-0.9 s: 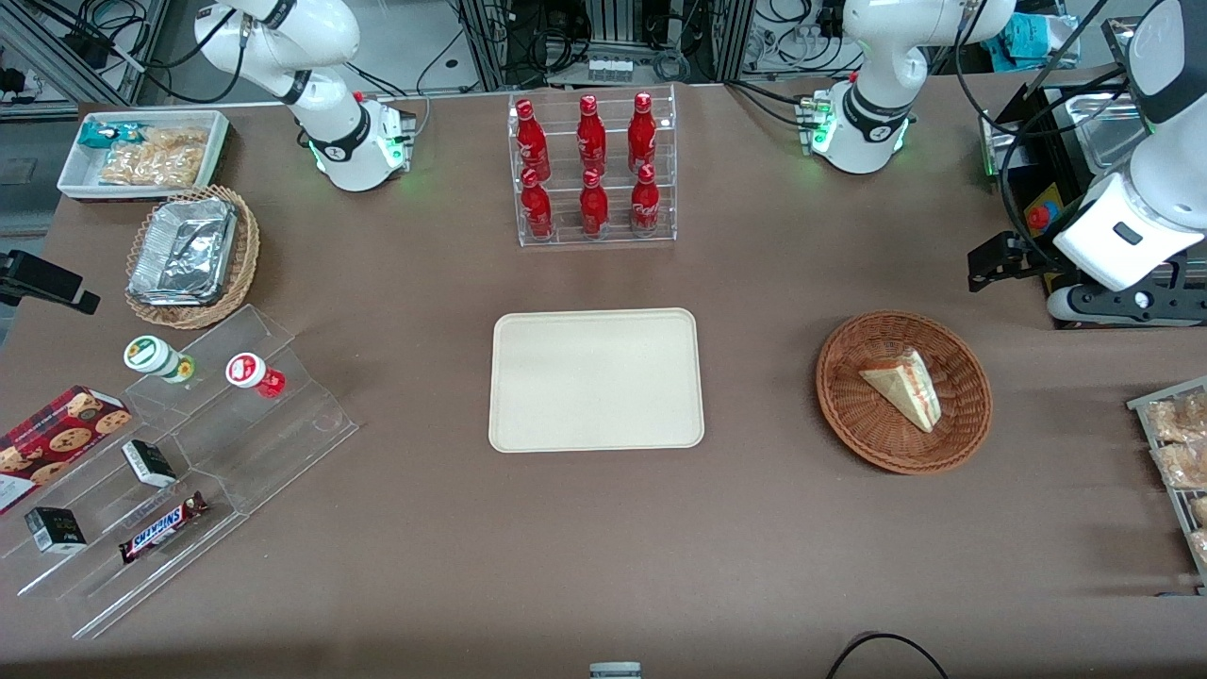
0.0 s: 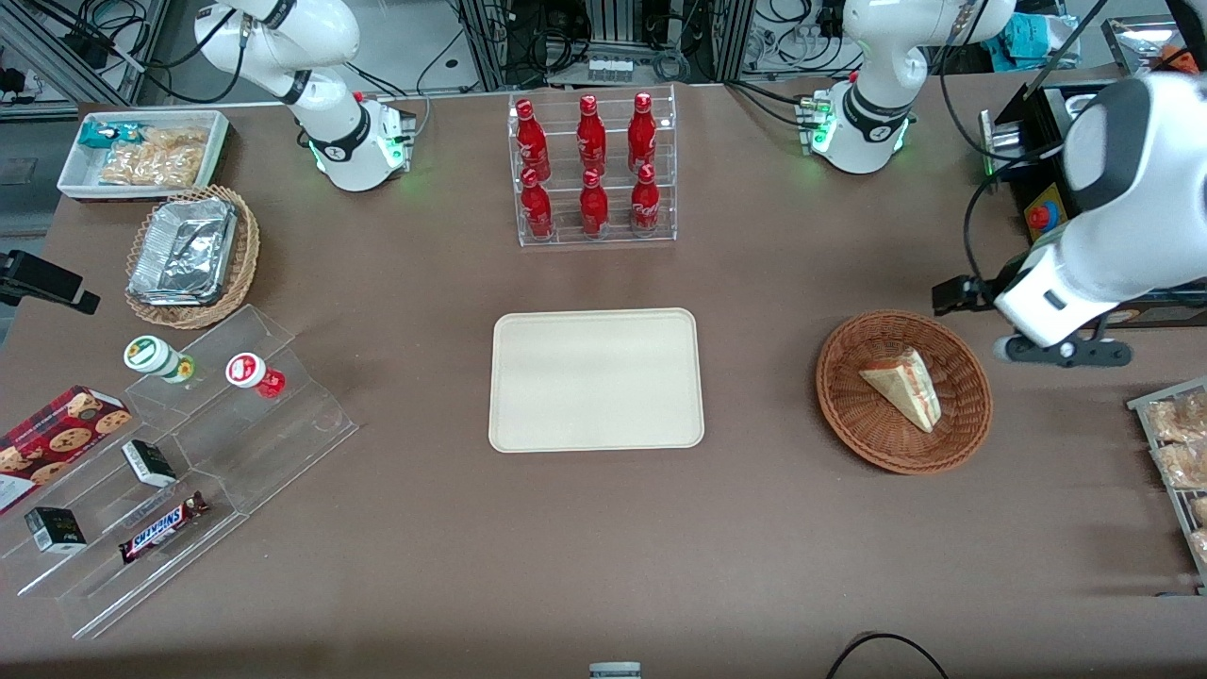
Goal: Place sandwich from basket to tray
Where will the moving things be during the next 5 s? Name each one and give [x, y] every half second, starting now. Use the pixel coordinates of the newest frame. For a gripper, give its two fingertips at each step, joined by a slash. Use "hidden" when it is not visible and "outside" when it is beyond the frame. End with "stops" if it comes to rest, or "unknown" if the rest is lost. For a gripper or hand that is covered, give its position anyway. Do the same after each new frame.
triangular sandwich: [905, 387] [905, 387] [905, 387] [905, 387] [905, 387] [890, 385] [784, 387] [657, 392] [602, 386] [592, 382] [592, 381]
gripper: [937, 312]/[1004, 315] [900, 349]/[956, 349] [897, 363]/[942, 343] [896, 388]/[922, 350] [891, 385]/[906, 359] [885, 367]/[891, 360] [781, 358]/[789, 356] [656, 361]/[665, 360] [595, 354]/[602, 353] [588, 357]/[597, 355] [568, 361]/[605, 354]

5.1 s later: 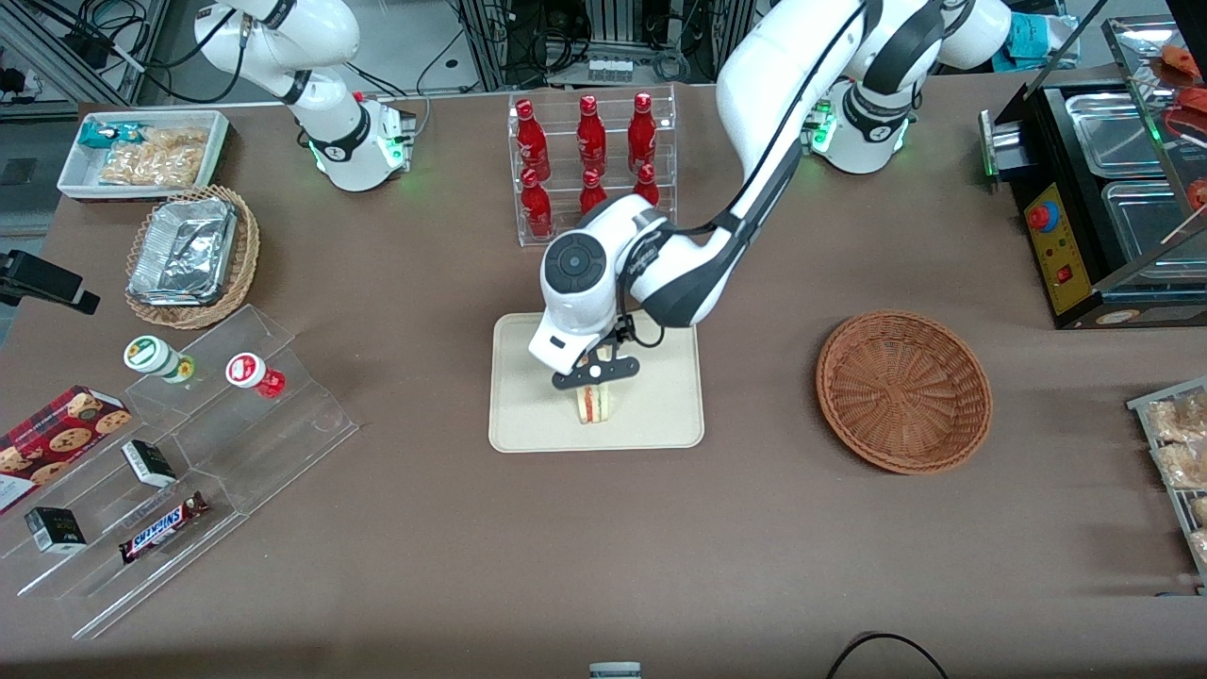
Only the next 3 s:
gripper: [567, 355]/[614, 345] [645, 351]/[698, 334] [724, 354]/[781, 340] [784, 333]/[846, 320] [849, 310]/[916, 310] [921, 287]/[992, 290] [971, 269]/[1046, 271]

